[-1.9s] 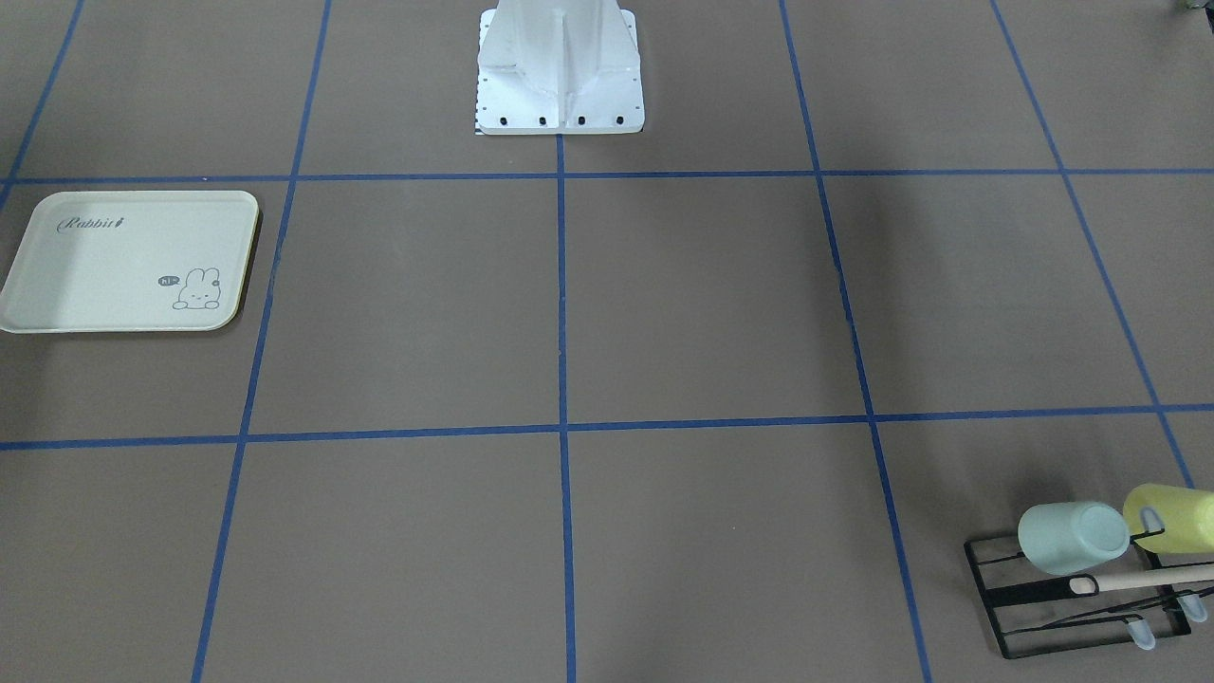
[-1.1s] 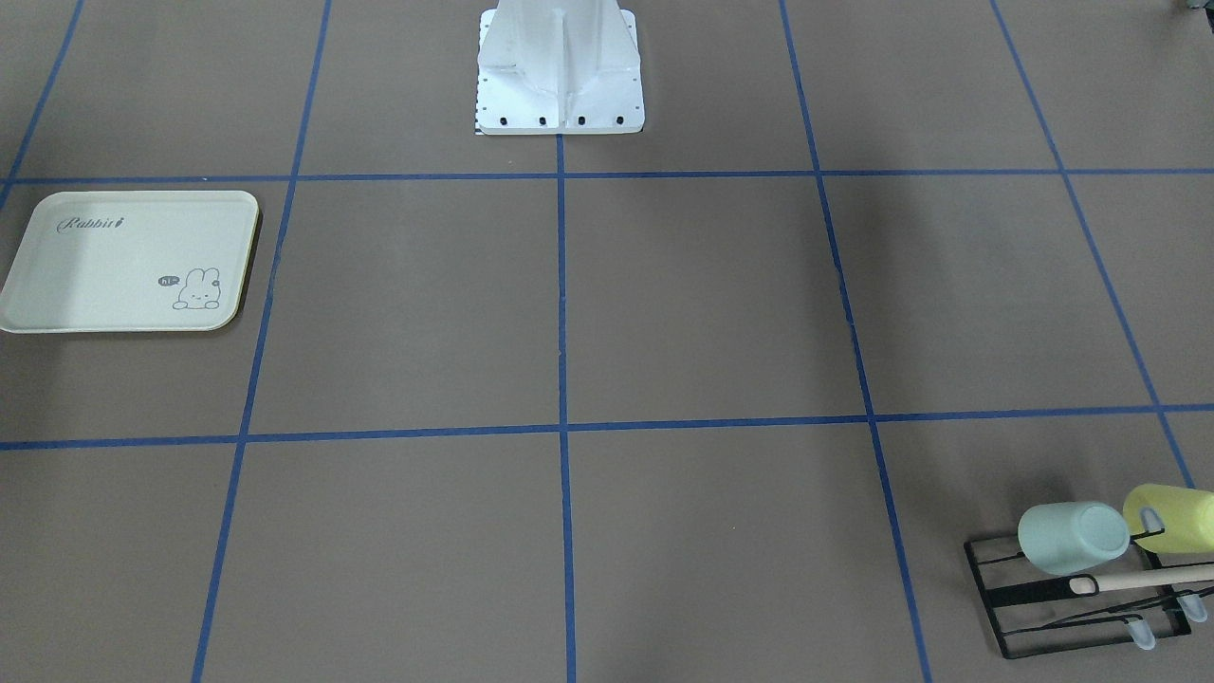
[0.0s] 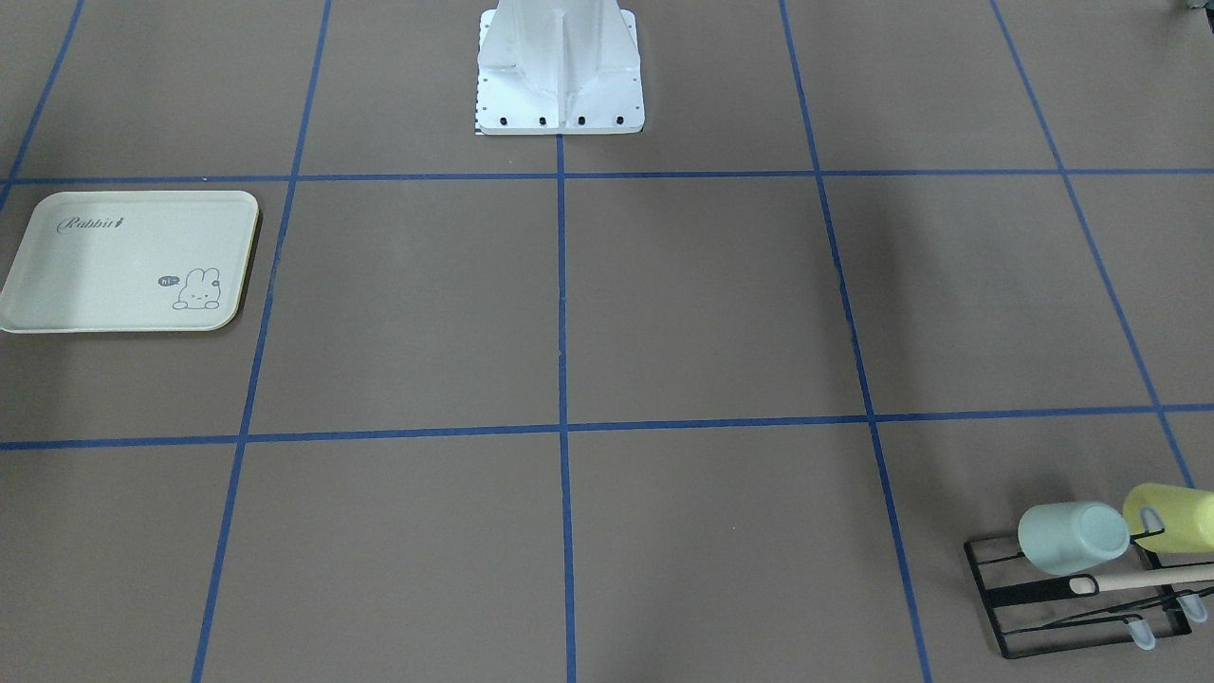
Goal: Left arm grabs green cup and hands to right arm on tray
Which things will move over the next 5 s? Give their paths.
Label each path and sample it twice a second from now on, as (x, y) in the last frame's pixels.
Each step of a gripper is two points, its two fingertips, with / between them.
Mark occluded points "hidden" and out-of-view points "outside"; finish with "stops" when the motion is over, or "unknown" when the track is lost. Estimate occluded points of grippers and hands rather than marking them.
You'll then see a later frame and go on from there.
pale green cup: (1072, 537) (1072, 537) (1072, 537) (1072, 537) (1072, 537) (1071, 537) (1069, 538) (1068, 539) (1077, 540) (1087, 541) (1115, 539)
robot's left gripper: outside outside outside/(1141, 411) (1159, 490)/(1078, 482) (1134, 514)/(1050, 509) (1130, 526)/(1046, 521) (1129, 532)/(1046, 526) (1119, 533)/(1045, 527) (1107, 534)/(1050, 529) (1132, 539)/(1072, 534) (1161, 541)/(1099, 536)

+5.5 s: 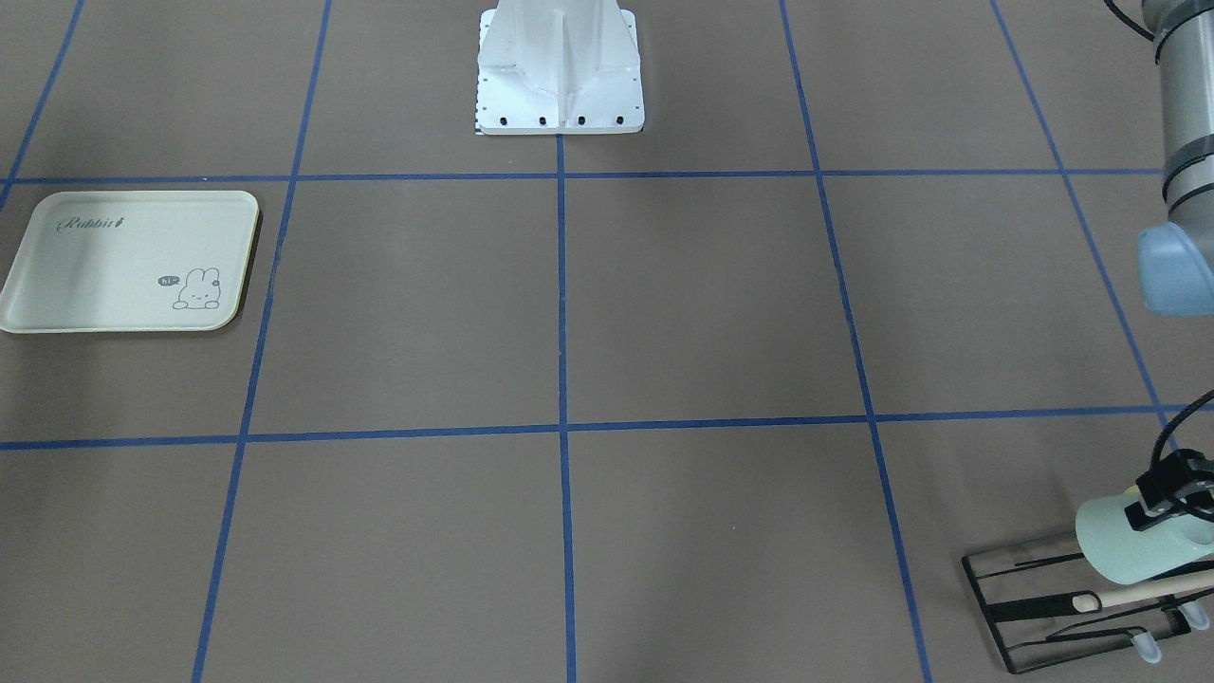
pale green cup: (1142, 537) (1087, 500) (1026, 461) (900, 396) (784, 331) (720, 273) (656, 215) (610, 165) (586, 120) (569, 77) (570, 74)
robot's left gripper: (1191, 529)/(1130, 521) (1156, 477)/(1102, 467) (1068, 449)/(1022, 448) (933, 395)/(895, 396) (817, 315)/(780, 313) (719, 236)/(681, 229) (670, 188)/(635, 182) (644, 156)/(612, 157) (623, 108)/(592, 109) (604, 62)/(571, 60) (605, 56)/(571, 54)
robot's right gripper: outside outside outside (128, 333)/(64, 360) (236, 304)/(183, 334) (363, 228)/(332, 274) (475, 125)/(470, 187) (506, 69)/(518, 135) (523, 56)/(537, 119) (525, 41)/(543, 109) (529, 38)/(546, 98)

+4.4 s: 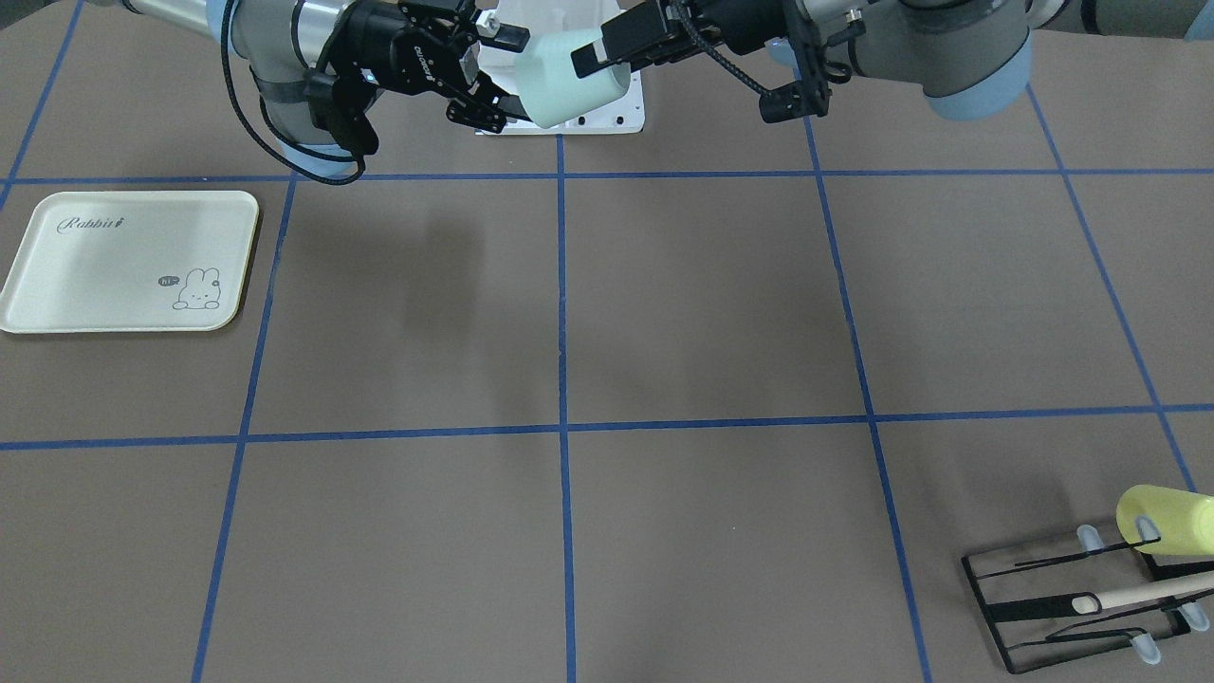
pale green cup: (569, 78) (570, 75) (570, 72) (570, 69) (565, 63) (551, 81) (521, 141) (491, 202) (370, 269) (227, 318) (84, 367)
robot's left gripper: (607, 68)/(574, 67) (604, 58)/(571, 56) (606, 51)/(572, 48) (607, 50)/(572, 47) (609, 56)/(573, 50) (622, 55)/(571, 45) (624, 55)/(574, 43) (640, 77)/(589, 49) (772, 154)/(730, 118) (976, 226)/(937, 185) (1174, 262)/(1114, 225)
robot's right gripper: (525, 45)/(542, 111) (525, 35)/(544, 102) (541, 51)/(550, 88) (547, 55)/(551, 70) (536, 28)/(541, 41) (536, 28)/(538, 31) (519, 55)/(520, 57) (482, 171)/(482, 173) (361, 276)/(360, 277) (194, 322)/(193, 324) (89, 347)/(87, 349)

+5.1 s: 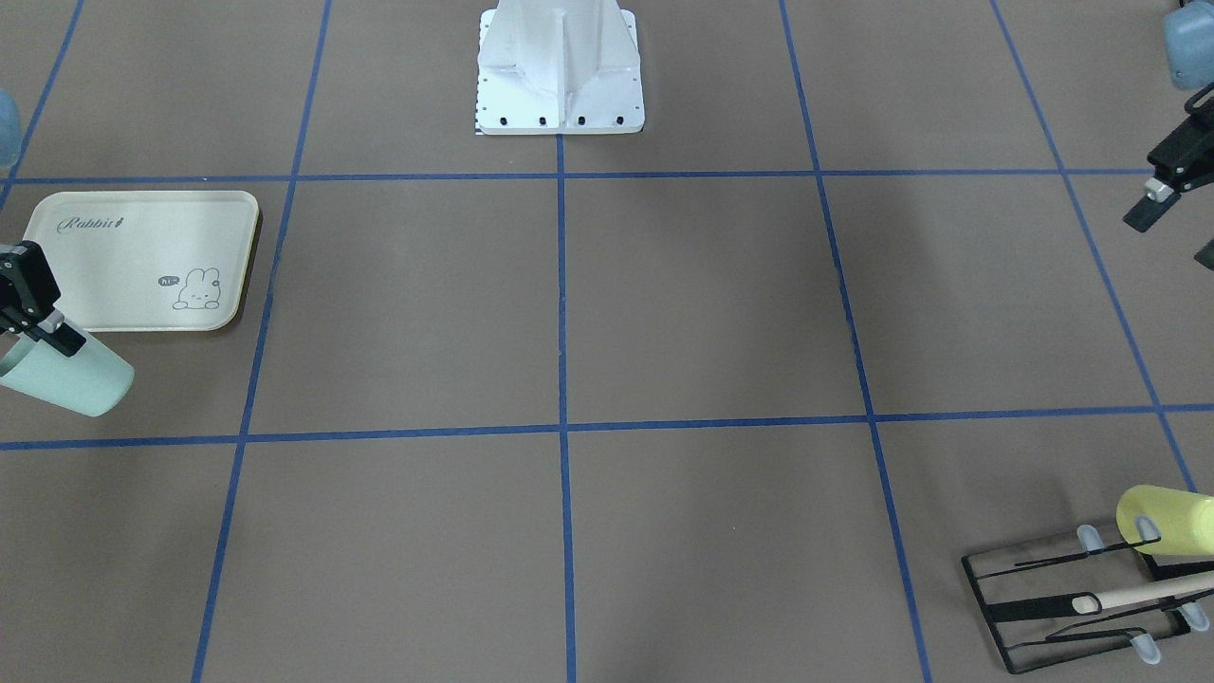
pale green cup: (68, 372) (58, 360) (62, 334) (91, 283) (116, 241) (116, 240) (118, 248) (119, 254) (125, 258) (131, 263) (135, 266)
robot's left gripper: (1194, 266)/(1129, 230) outside outside outside stops
robot's right gripper: (82, 350)/(80, 351) (60, 355)/(57, 356) (71, 319)/(69, 320) (123, 253)/(121, 253) (152, 233)/(149, 233) (153, 234)/(150, 234) (154, 246)/(151, 247) (155, 253)/(152, 254) (162, 269)/(158, 269) (190, 259)/(130, 266) (158, 240)/(71, 250)

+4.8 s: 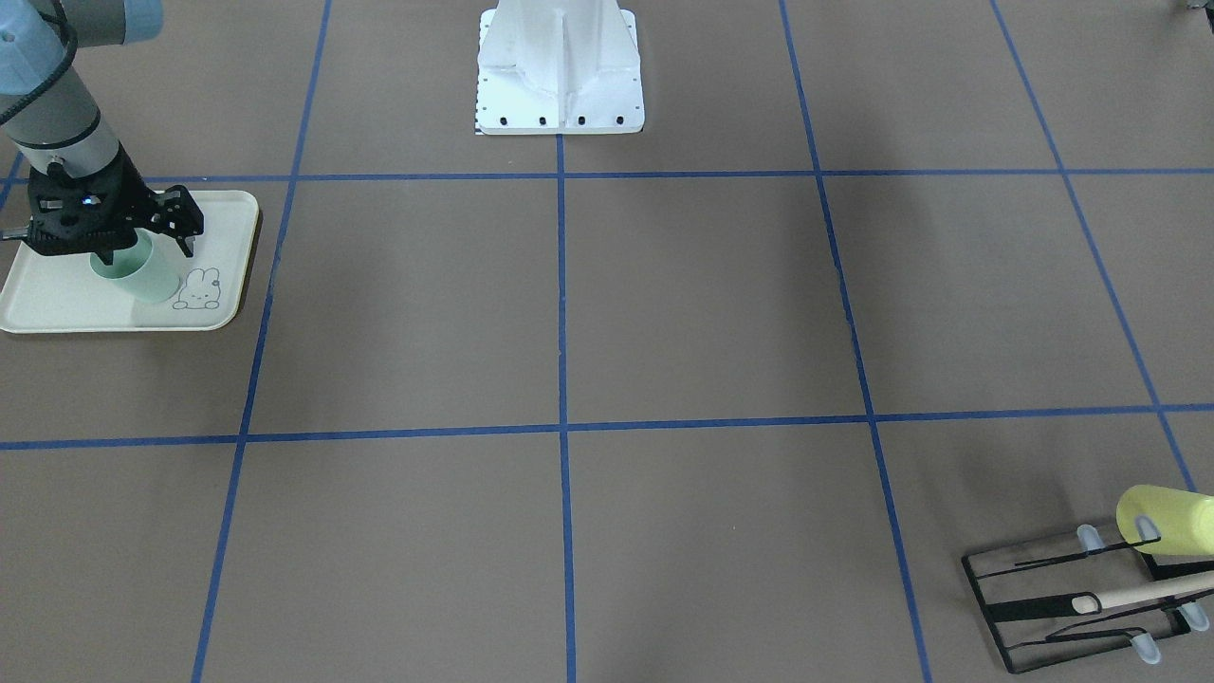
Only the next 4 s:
robot's right gripper: (182, 243)/(101, 250) (103, 252)/(7, 266) outside outside outside stops

